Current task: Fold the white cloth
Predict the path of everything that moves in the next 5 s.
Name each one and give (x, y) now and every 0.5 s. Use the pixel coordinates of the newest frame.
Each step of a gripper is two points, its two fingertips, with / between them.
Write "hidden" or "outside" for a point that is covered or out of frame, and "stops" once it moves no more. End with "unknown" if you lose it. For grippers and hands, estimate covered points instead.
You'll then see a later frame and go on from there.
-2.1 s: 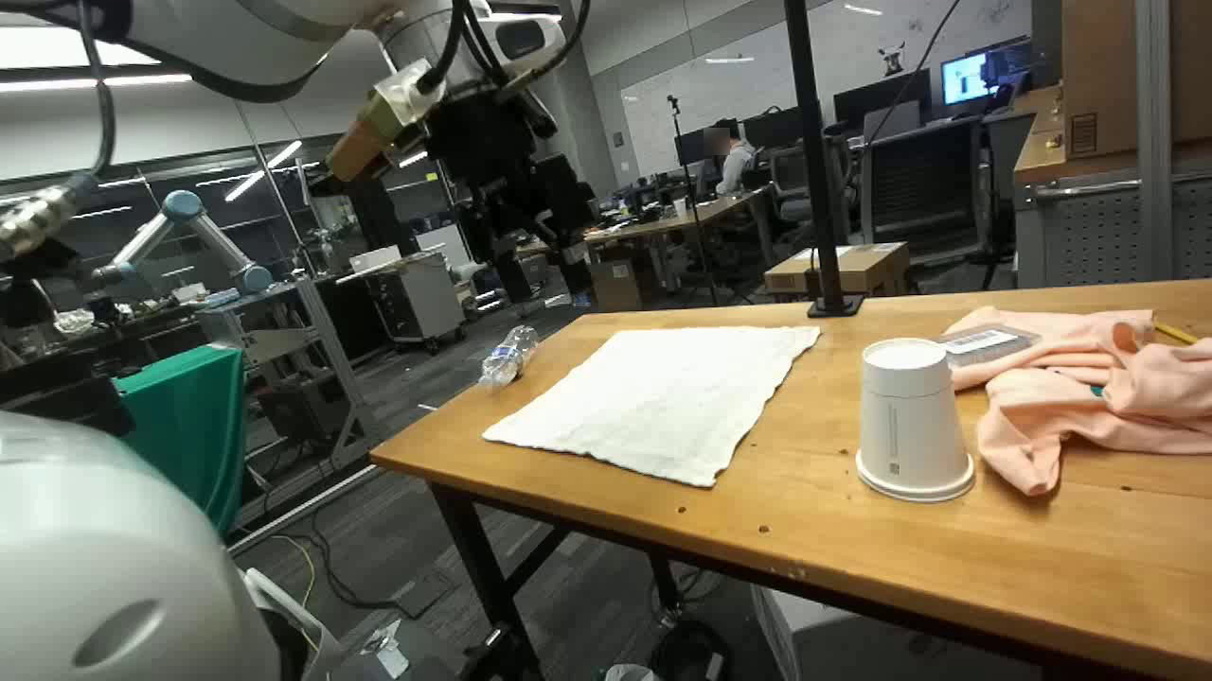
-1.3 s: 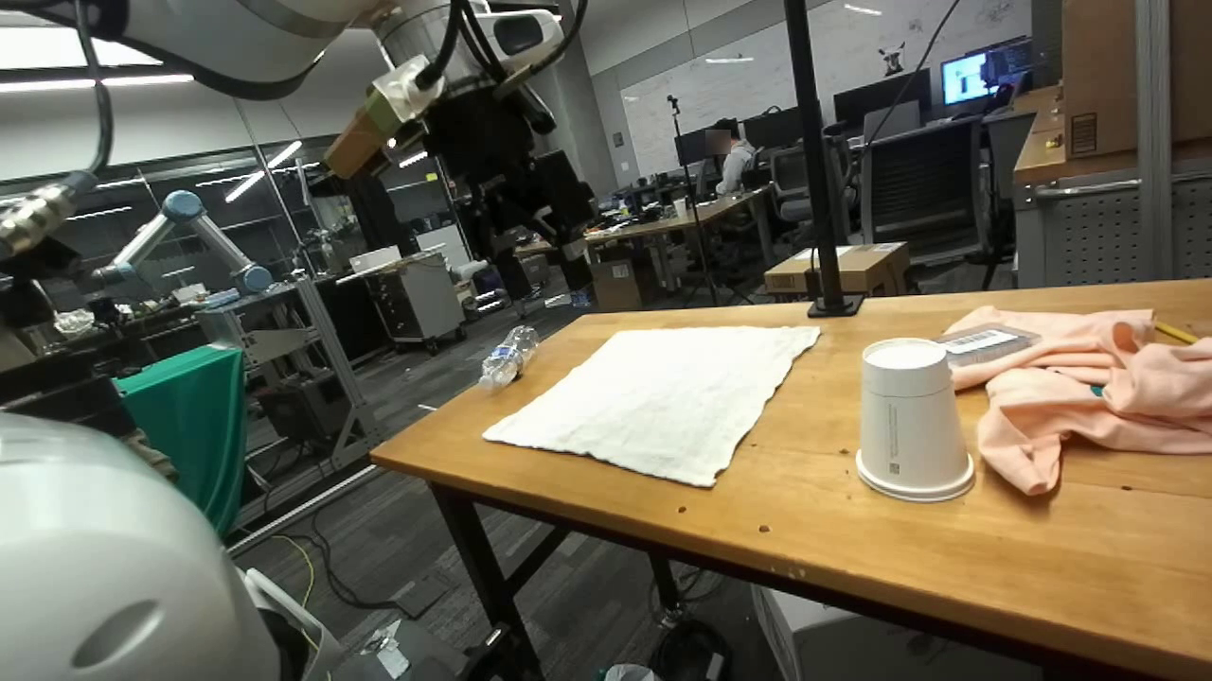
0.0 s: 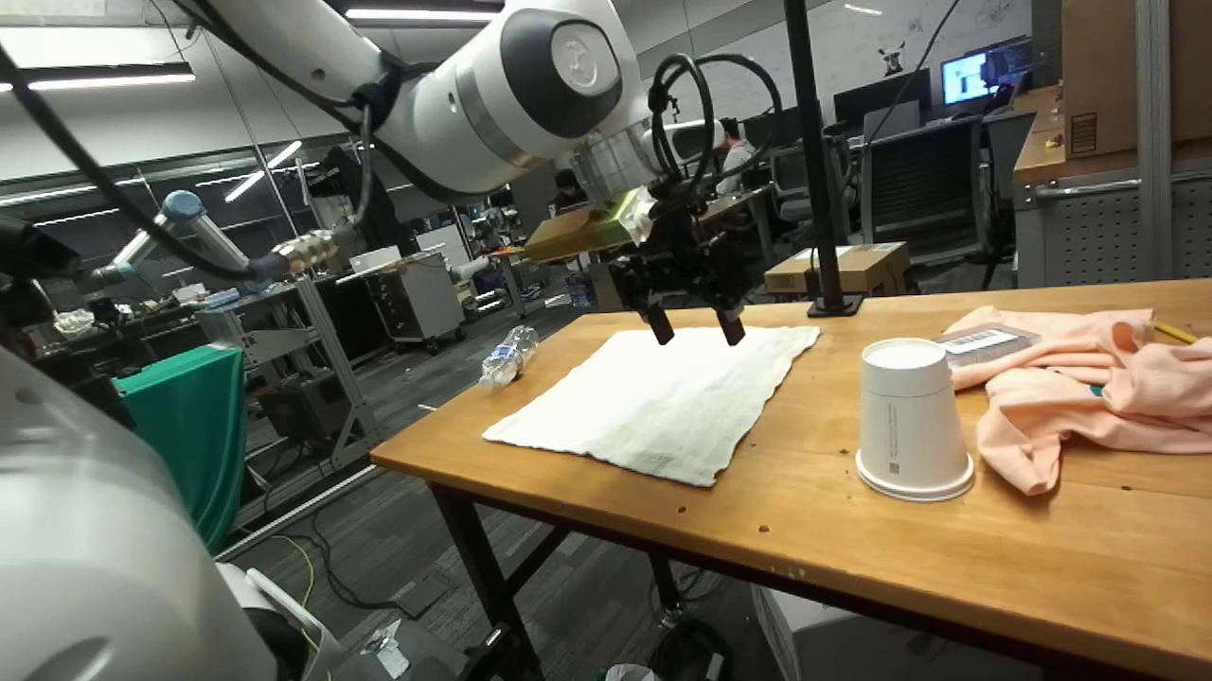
white cloth: (659, 397) (659, 397) (659, 397) (659, 398) (659, 399) (658, 400) (655, 401) (652, 403) (645, 395) (639, 385) (633, 376)
gripper: (736, 340)/(670, 342) (738, 411)/(673, 405) (720, 455)/(660, 443) (722, 472)/(663, 457) (717, 475)/(673, 459) (701, 472)/(691, 469) (702, 477)/(697, 477) (710, 427)/(706, 427) (652, 349)/(648, 350) (622, 318)/(619, 320) (619, 304)/(617, 305)

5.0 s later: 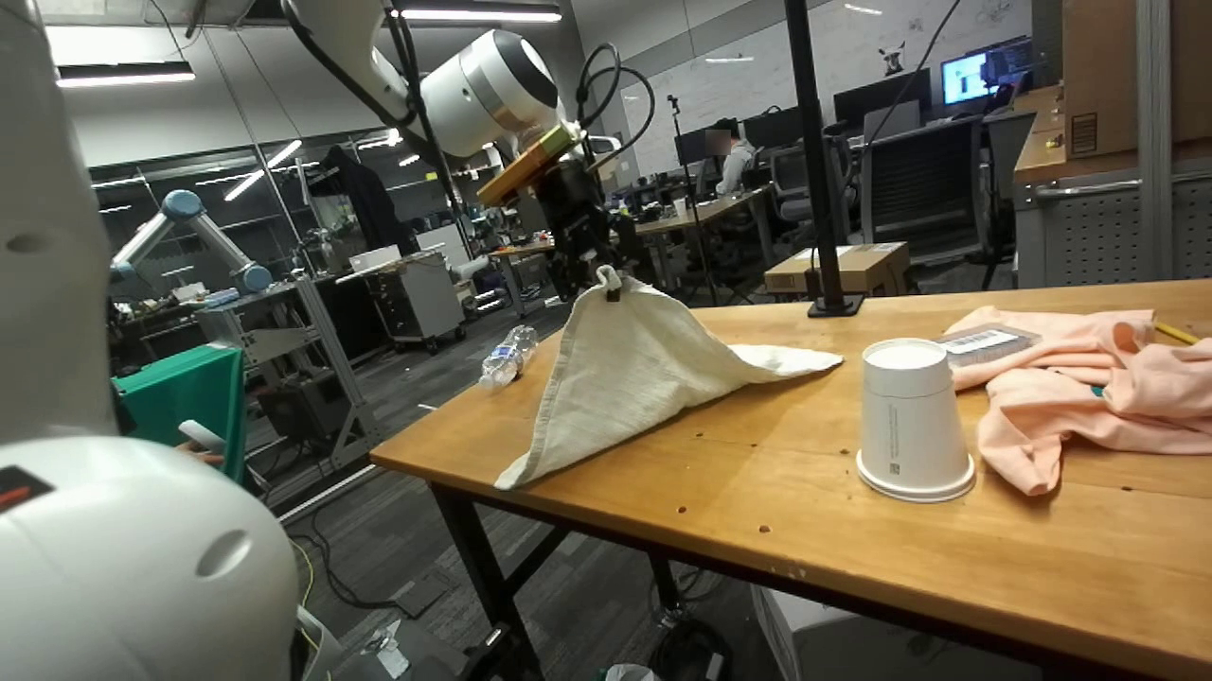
gripper: (619, 304)/(617, 305) (613, 291)/(611, 293) (606, 289)/(603, 290) (620, 283)/(617, 285) (625, 296)/(623, 297) (620, 325)/(618, 326) (609, 344)/(606, 344) (614, 352)/(611, 352) (625, 354)/(605, 355) (704, 322)/(653, 326) (784, 332)/(723, 337)

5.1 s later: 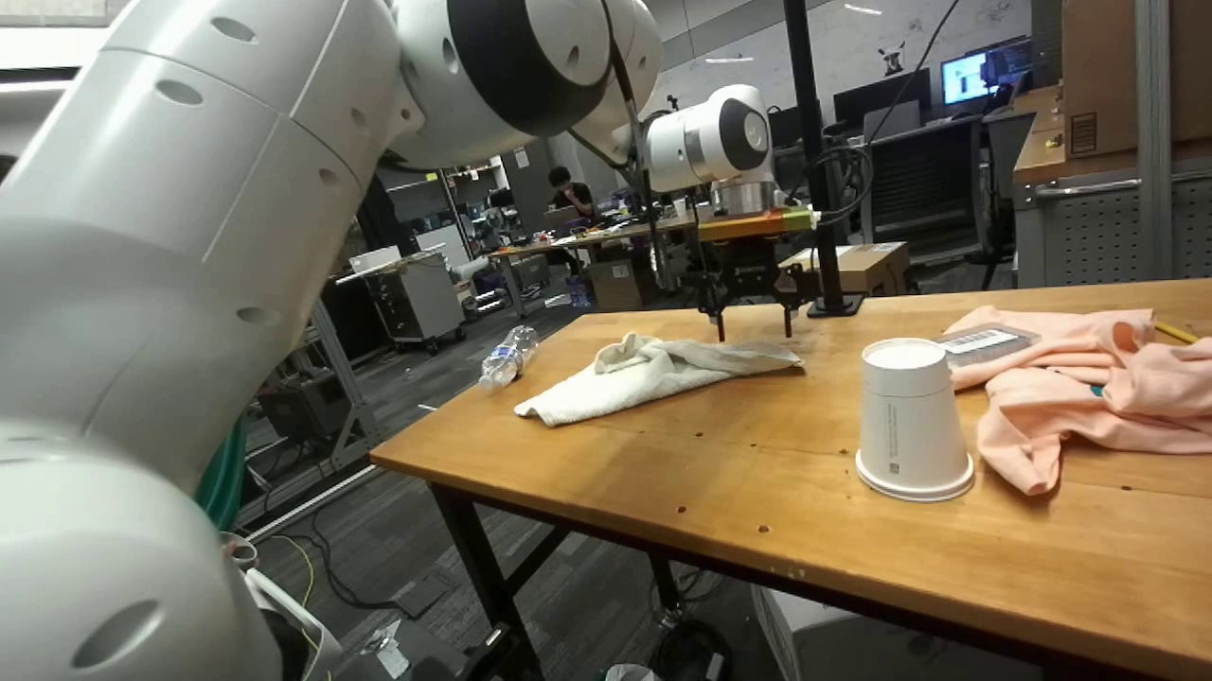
white cloth: (646, 373) (642, 373) (638, 373) (634, 373) (621, 377) (606, 382) (599, 383) (592, 384) (586, 384) stops
gripper: (787, 337)/(726, 342) (787, 355)/(738, 359) (765, 356)/(750, 357) (727, 326)/(724, 327) (658, 328)/(654, 329) (607, 330)/(605, 331) (577, 323)/(575, 325) (553, 332)/(551, 334) (540, 367)/(537, 368) (536, 388)/(533, 388) (535, 377)/(516, 383)

